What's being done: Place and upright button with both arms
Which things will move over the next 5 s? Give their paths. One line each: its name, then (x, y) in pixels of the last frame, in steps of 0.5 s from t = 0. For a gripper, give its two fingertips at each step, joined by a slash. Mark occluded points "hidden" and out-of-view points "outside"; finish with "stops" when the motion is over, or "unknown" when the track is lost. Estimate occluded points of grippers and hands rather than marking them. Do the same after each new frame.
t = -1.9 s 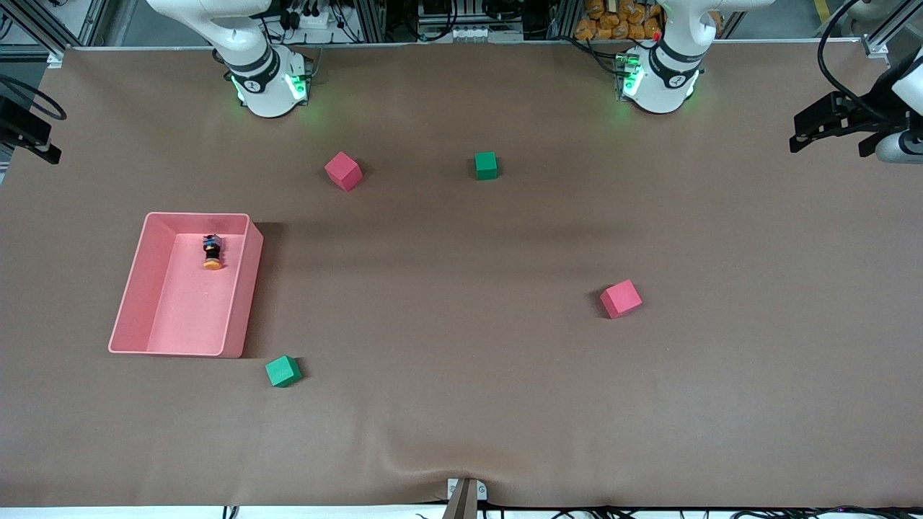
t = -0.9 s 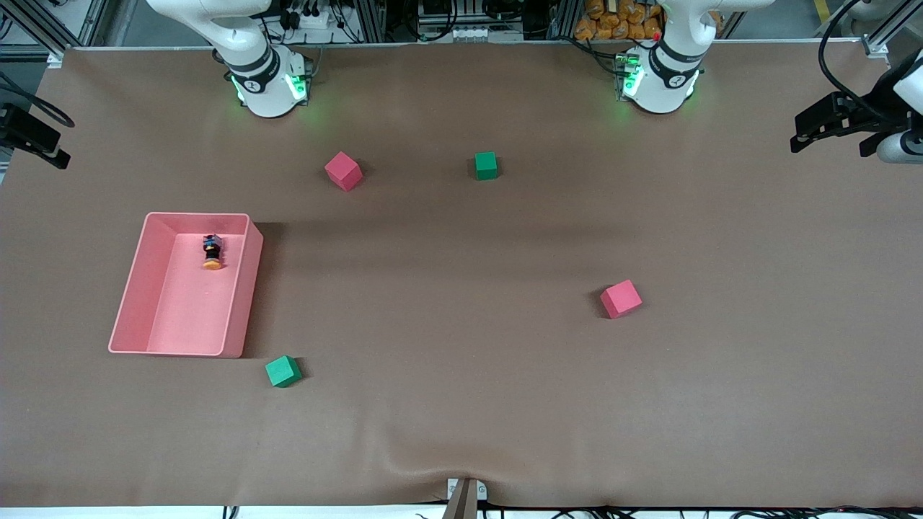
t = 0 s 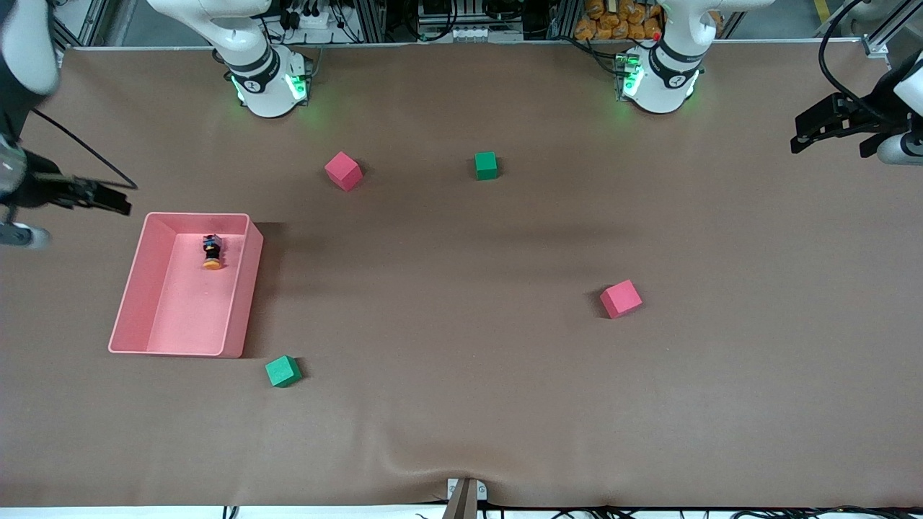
robot's right gripper: (75, 204)/(127, 210) (144, 241)/(184, 245) (164, 255)/(202, 256) (181, 248)/(216, 249) (190, 247)/(223, 248) (204, 249)/(217, 249) (177, 259)/(191, 257) (237, 277)/(253, 270) (388, 298)/(403, 295) (484, 274)/(497, 274) (475, 271)/(488, 273)

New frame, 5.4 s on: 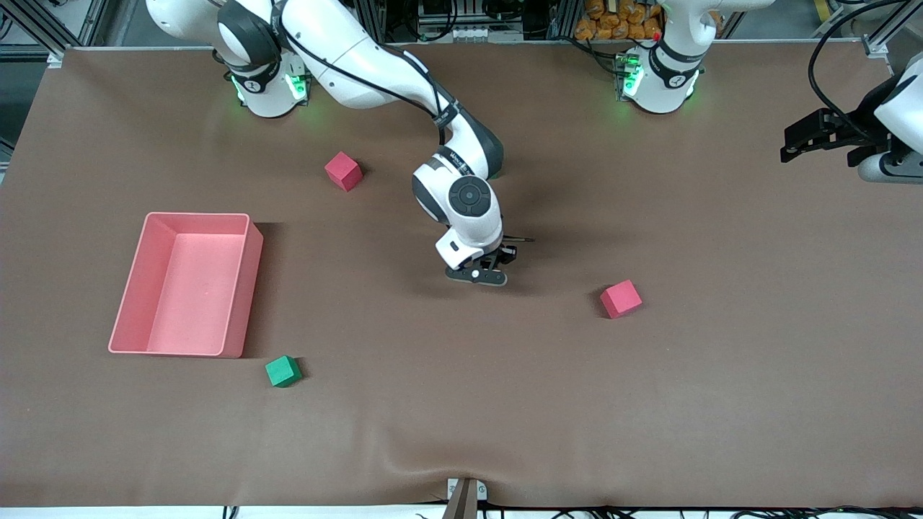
robot's left gripper: (784, 158)/(846, 160) (782, 157)/(845, 160) (780, 158)/(842, 161) (772, 164)/(833, 168) (718, 190)/(773, 199) (631, 228)/(681, 236) (538, 231)/(584, 235) (479, 230)/(521, 231) (469, 247)/(507, 246) (472, 251)/(509, 250) (476, 259)/(513, 256)
robot's right gripper: (483, 262)/(496, 264) (489, 265)/(502, 266) (483, 270)/(506, 271) (475, 281)/(516, 283) (328, 304)/(375, 311) (128, 256)/(185, 258) (11, 173)/(73, 169) outside/(48, 124) outside/(40, 125) outside/(40, 136) outside/(55, 137)

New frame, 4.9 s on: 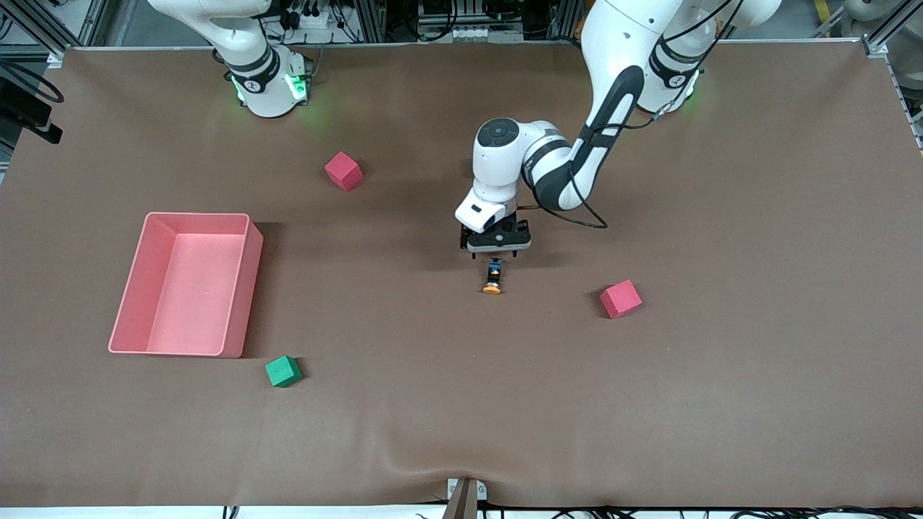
robot's left gripper: (475, 256)/(512, 253) (484, 268)/(517, 266) (478, 276)/(511, 274) (480, 276)/(509, 276) (482, 277)/(508, 277) (481, 282)/(512, 282) (480, 278)/(509, 279) (483, 284)/(512, 286) (480, 280)/(509, 281) stops
robot's right gripper: outside/(56, 137) outside/(31, 136) outside/(38, 136) outside/(40, 133) outside/(38, 133) outside/(40, 133) outside/(40, 133) outside/(41, 133) outside/(49, 134) stops

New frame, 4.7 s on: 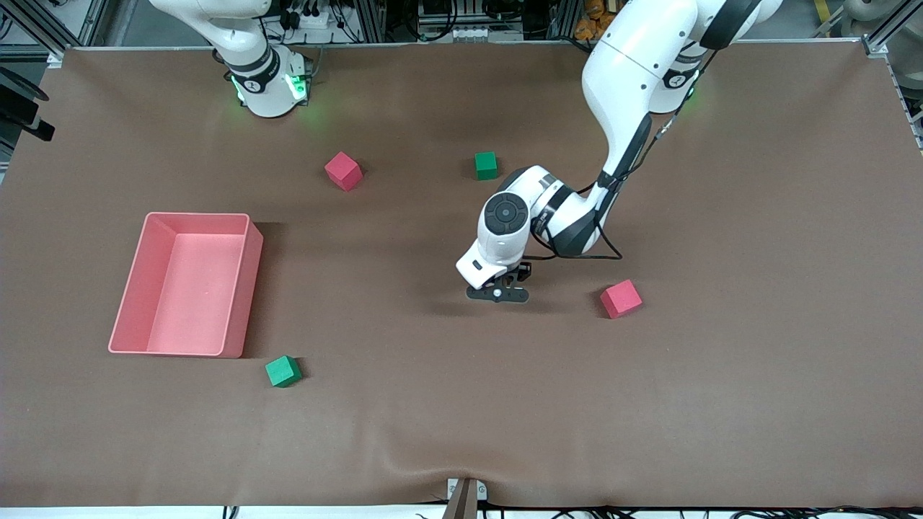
robot's left gripper: (484, 279)/(507, 281) (489, 279)/(502, 280) (484, 280)/(497, 280) (475, 275)/(489, 274) (463, 268)/(477, 264) (468, 258)/(481, 252) (465, 257)/(477, 251) (468, 264)/(480, 258) (473, 271)/(484, 265) stops
robot's right gripper: outside/(49, 134) outside/(49, 135) outside/(51, 135) outside/(52, 137) outside/(54, 138) outside/(54, 139) outside/(60, 142) outside/(57, 144) outside/(43, 144) (32, 147)/(97, 154) (30, 155)/(92, 167)

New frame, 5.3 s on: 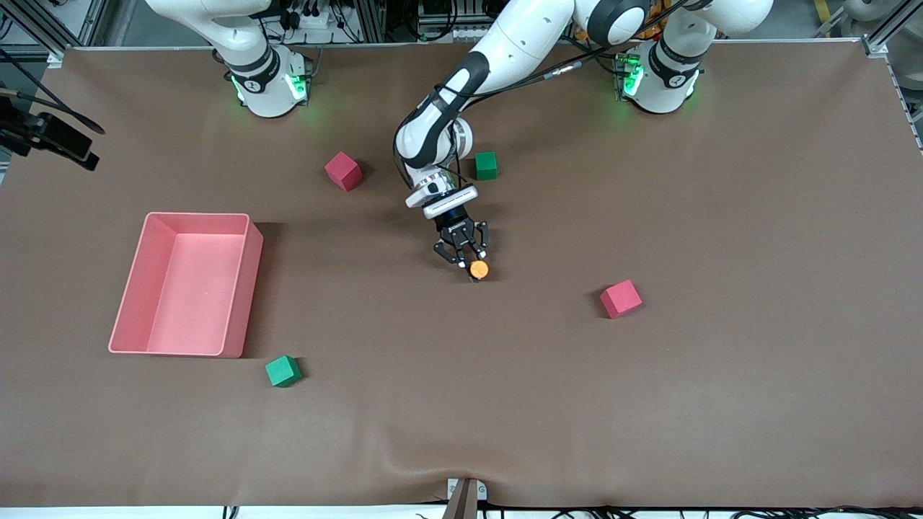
robot's left gripper: (473, 276)/(485, 270) (471, 276)/(486, 269) (462, 276)/(488, 263) (443, 260)/(476, 244) (444, 239)/(479, 216) (484, 259)/(522, 232) (521, 293)/(565, 270) (572, 314)/(619, 295) (694, 298)/(751, 286) (791, 263)/(857, 258) (850, 209)/(917, 208)
robot's right gripper: (29, 149)/(91, 162) (11, 125)/(72, 140) (33, 141)/(89, 150) (14, 143)/(74, 147) (28, 160)/(88, 163) (24, 153)/(85, 156) (32, 152)/(93, 154) stops

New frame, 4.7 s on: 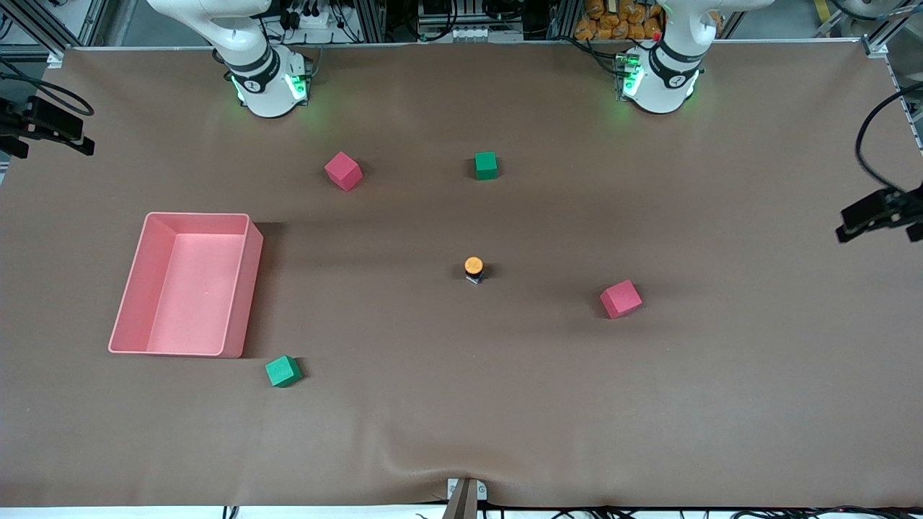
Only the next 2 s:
robot's left gripper: (843, 237)/(909, 235) (857, 185)/outside (838, 182)/(902, 183) (804, 178)/(868, 178) (813, 178)/(877, 176)

